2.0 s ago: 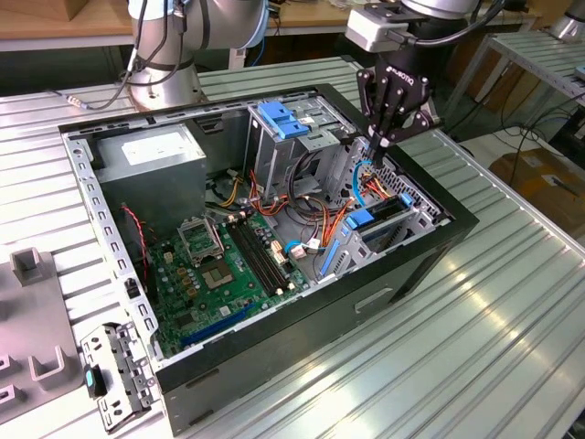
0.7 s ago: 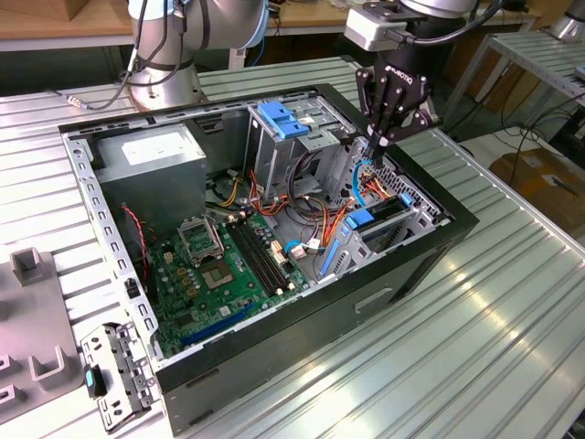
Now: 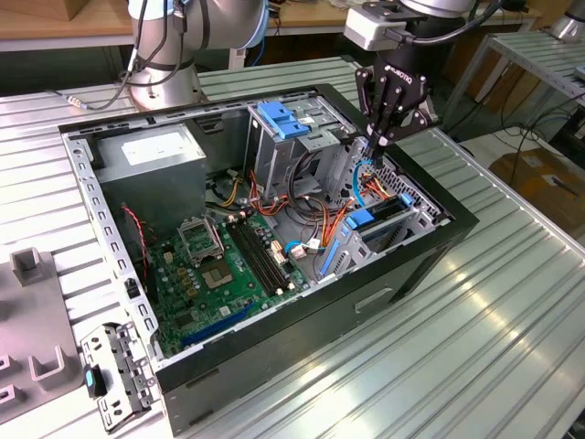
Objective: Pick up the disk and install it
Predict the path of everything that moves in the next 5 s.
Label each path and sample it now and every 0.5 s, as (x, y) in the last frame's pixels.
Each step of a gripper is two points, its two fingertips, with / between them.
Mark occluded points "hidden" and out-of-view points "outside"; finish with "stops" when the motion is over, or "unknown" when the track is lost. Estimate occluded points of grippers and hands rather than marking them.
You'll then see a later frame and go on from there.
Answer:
gripper: (375, 153)/(376, 153) (375, 152)/(376, 153) (378, 155)/(383, 159) (376, 155)/(384, 161) (375, 157)/(383, 163) (375, 162)/(383, 168) (376, 169)/(382, 173) (379, 173)/(383, 176) (379, 175)/(385, 179) (381, 180)/(384, 182) (379, 184)/(382, 186)

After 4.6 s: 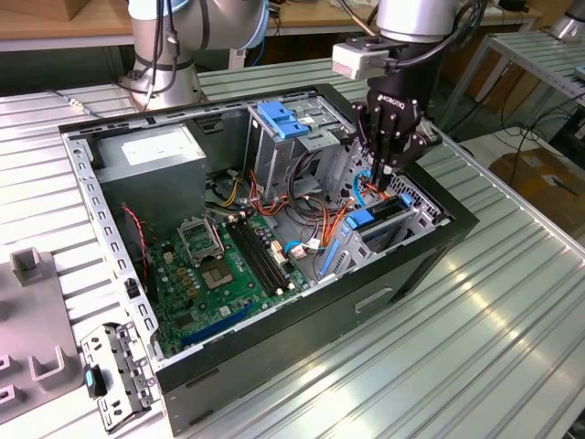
gripper: (380, 181)/(383, 183) (379, 184)/(382, 186) (378, 186)/(381, 188) (375, 188)/(378, 191) (377, 193)/(381, 195) (380, 194)/(383, 196) stops

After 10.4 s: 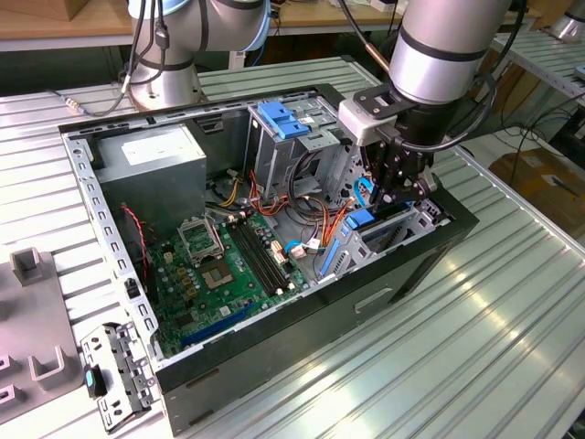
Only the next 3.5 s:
gripper: (380, 200)/(383, 203) (380, 200)/(383, 203) (379, 199)/(383, 203) (380, 194)/(386, 201) (383, 188)/(390, 195) (386, 191)/(386, 191) stops

